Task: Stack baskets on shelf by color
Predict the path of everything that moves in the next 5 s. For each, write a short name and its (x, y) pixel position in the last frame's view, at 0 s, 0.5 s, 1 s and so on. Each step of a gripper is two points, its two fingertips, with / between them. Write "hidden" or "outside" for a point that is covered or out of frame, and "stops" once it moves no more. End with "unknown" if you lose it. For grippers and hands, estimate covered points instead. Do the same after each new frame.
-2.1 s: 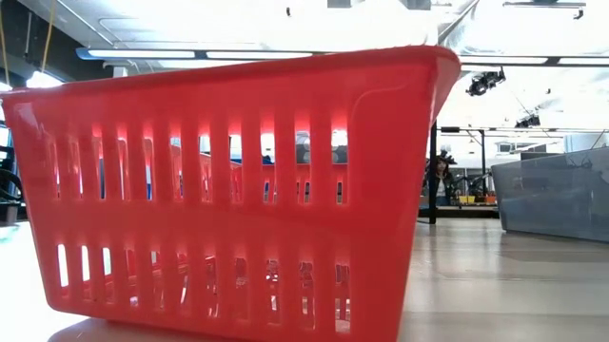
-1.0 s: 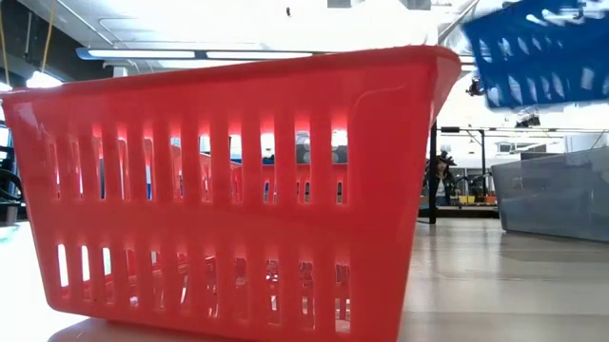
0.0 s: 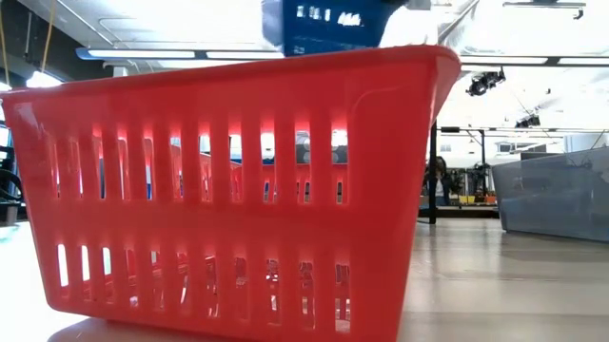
blue slotted basket: (329, 26) (298, 45) (278, 49) (271, 54) (267, 59) (269, 58) (266, 57) (263, 66) (258, 78) (251, 90) (244, 103)
robot's left gripper: outside outside outside (245, 19)/(244, 16) (256, 56)/(257, 58) (261, 31)/(261, 32) (259, 59)/(260, 62) (259, 60)/(259, 60) (257, 61)/(257, 61) (248, 71)/(248, 71) (233, 67)/(233, 67)
robot's right gripper: (367, 33)/(367, 33) (322, 45)/(322, 45) (305, 49)/(305, 49) (302, 53)/(302, 53) (298, 55)/(298, 55) (303, 62)/(303, 62) (297, 58)/(297, 58) (297, 58)/(297, 58) (291, 65)/(291, 65) (284, 62)/(295, 69) (310, 37)/(322, 44)

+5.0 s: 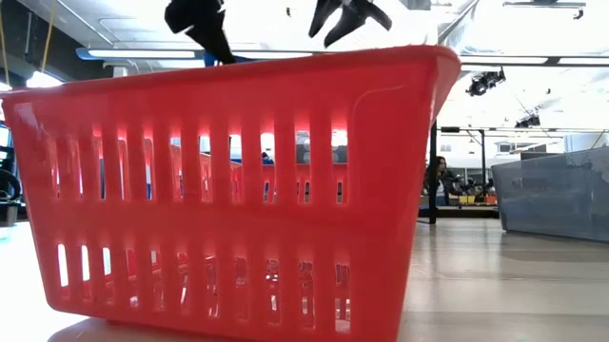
blue slotted basket: (244, 103) (240, 109) (240, 116) (241, 130) (243, 141) (244, 148) (244, 155) (245, 166) (245, 172) stops
robot's left gripper: (233, 67)/(233, 67) (236, 78)/(236, 78) (237, 100)/(237, 100) (236, 121)/(236, 121) (234, 133)/(234, 133) (237, 136)/(237, 136) (238, 136)/(236, 137) (236, 130)/(233, 131) (230, 103)/(229, 99) (209, 83)/(208, 75) (196, 57)/(194, 44)
robot's right gripper: (310, 37)/(322, 44) (336, 11)/(345, 19) (345, 19)/(354, 25) (350, 29)/(359, 34) (350, 29)/(358, 34) (350, 29)/(359, 34) (350, 29)/(359, 34) (348, 27)/(356, 33) (382, 53)/(390, 58) (440, 77)/(447, 84) (518, 70)/(525, 80)

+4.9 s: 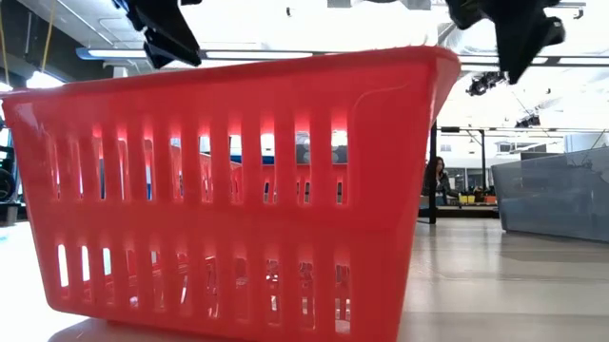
red slotted basket: (233, 195) (233, 195) (233, 195) (233, 195) (233, 195) (233, 195) (225, 187) (204, 166) (243, 137) (323, 102) (365, 85)
robot's left gripper: (200, 63)/(198, 51) (181, 18)/outside outside outside outside (199, 61)/(196, 22) (184, 123)/(194, 90) (193, 180)/(207, 158) (201, 197)/(205, 192) (291, 164)/(292, 164) (338, 104)/(338, 104)
robot's right gripper: (503, 72)/(511, 82) (548, 52)/(558, 65) (511, 29)/(523, 47) (495, 14)/(504, 36) (465, 13)/(471, 34) (461, 19)/(468, 39) (461, 19)/(468, 39) (460, 20)/(467, 39) (458, 16)/(466, 36) outside outside

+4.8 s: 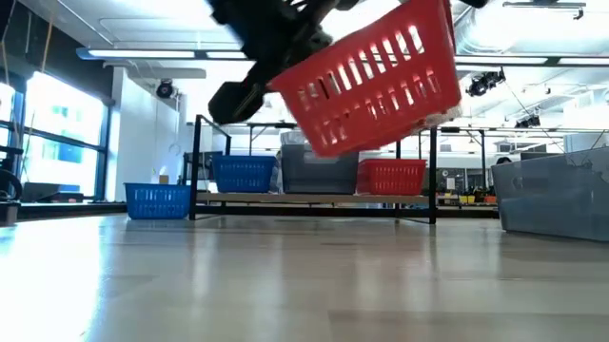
red slotted basket: (371, 81) (356, 92) (350, 102) (353, 106) (353, 110) (363, 125) (384, 135) (400, 104) (400, 66) (401, 49) (394, 68)
robot's left gripper: (342, 120)/(342, 119) (322, 100)/(322, 100) (316, 102)/(316, 102) (317, 101)/(317, 101) (317, 101)/(317, 101) (316, 104)/(325, 100) (313, 103)/(328, 93) (304, 55)/(313, 43) (280, 12)/outside (272, 12)/outside (268, 25)/(274, 15)
robot's right gripper: outside outside (391, 1)/(376, 12) (363, 81)/(356, 84) (367, 109)/(365, 110) (373, 112)/(373, 112) (401, 119)/(401, 119) (412, 75)/(412, 75) (406, 40)/(406, 40) (408, 33)/(408, 33) (404, 61)/(404, 61)

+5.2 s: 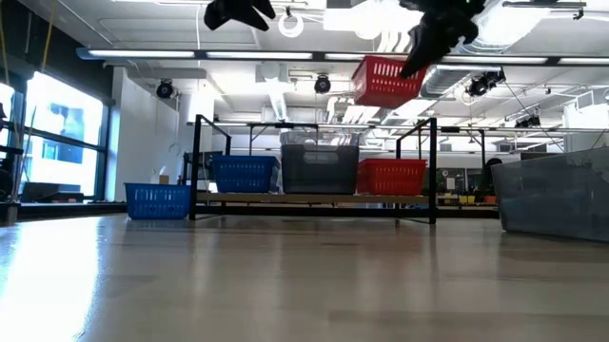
red slotted basket: (389, 82) (383, 123) (381, 131) (383, 144) (388, 150) (392, 152) (394, 157) (396, 164) (397, 170) stops
robot's left gripper: (267, 29)/(273, 19) (265, 34)/(271, 25) (262, 39)/(268, 31) (261, 42)/(267, 34) (261, 42)/(267, 34) (261, 42)/(267, 34) (261, 42)/(267, 34) (260, 42)/(267, 34) (260, 42)/(267, 34) (238, 57)/(244, 50) (202, 74)/(207, 67)
robot's right gripper: (401, 76)/(401, 76) (399, 117)/(399, 117) (392, 126)/(392, 126) (390, 140)/(390, 140) (397, 147)/(397, 147) (399, 148)/(399, 148) (401, 148)/(401, 148) (402, 149)/(402, 149) (406, 145)/(403, 143) (404, 125)/(403, 124) (405, 106)/(406, 108)

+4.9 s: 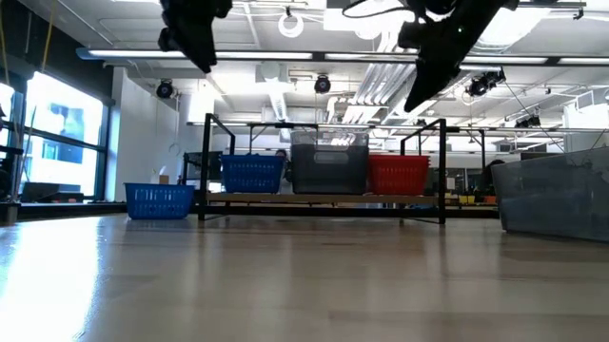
translucent gray bin: (559, 195) (559, 195) (559, 195) (559, 195) (559, 195) (564, 182) (570, 166) (542, 143) (463, 107) (383, 72) (336, 50)
robot's left gripper: (210, 71)/(214, 65) (178, 85)/(181, 79) (178, 80)/(180, 74) (172, 71)/(176, 62) (186, 55)/(188, 43) (186, 54)/(189, 41) (187, 55)/(191, 43) (188, 55)/(191, 44) (188, 55)/(191, 44) (193, 64)/(198, 55) (196, 71)/(202, 63)
robot's right gripper: (404, 110)/(405, 111) (452, 97)/(453, 104) (562, 71)/(556, 83) outside outside outside outside outside outside (360, 14)/(360, 14) (344, 66)/(344, 66)

